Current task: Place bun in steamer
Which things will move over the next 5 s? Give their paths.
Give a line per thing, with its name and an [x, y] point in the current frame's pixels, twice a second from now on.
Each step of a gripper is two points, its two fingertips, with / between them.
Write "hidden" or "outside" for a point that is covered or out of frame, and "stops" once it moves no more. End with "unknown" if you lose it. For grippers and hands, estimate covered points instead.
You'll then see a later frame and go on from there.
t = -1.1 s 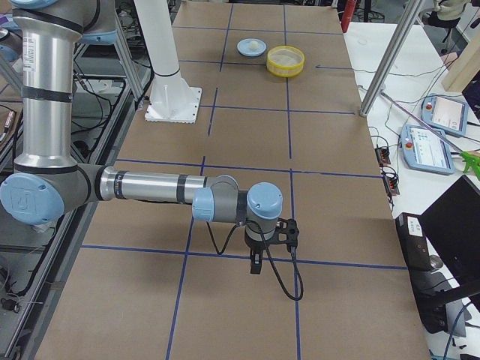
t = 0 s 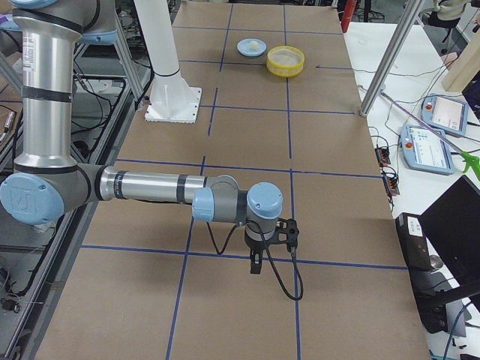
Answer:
white bun: [253, 46] [253, 46] [253, 46] [253, 46] [253, 46] [253, 46] [253, 45] [253, 45] [260, 45] [273, 46] [279, 52]
robot's left gripper: outside [266, 5]/[262, 10] [257, 27]/[254, 32] [251, 40]/[250, 46] [253, 44]/[251, 50] [252, 46]/[251, 52] [252, 48]/[251, 52] [253, 49]/[252, 51] [259, 45]/[258, 47] [274, 49]/[274, 51] [281, 57]/[281, 60]

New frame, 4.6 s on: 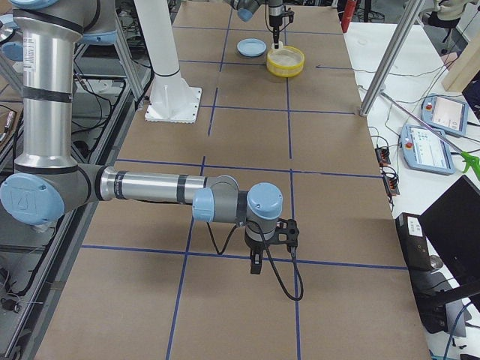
white bun: [276, 46] [280, 54] [282, 59] stops
robot's left gripper: [277, 51]/[276, 53] [281, 59]/[281, 61] [280, 63]/[280, 65] [279, 62]/[279, 66] [282, 55]/[283, 63] [290, 29]/[289, 36] outside/[280, 6] outside outside stops

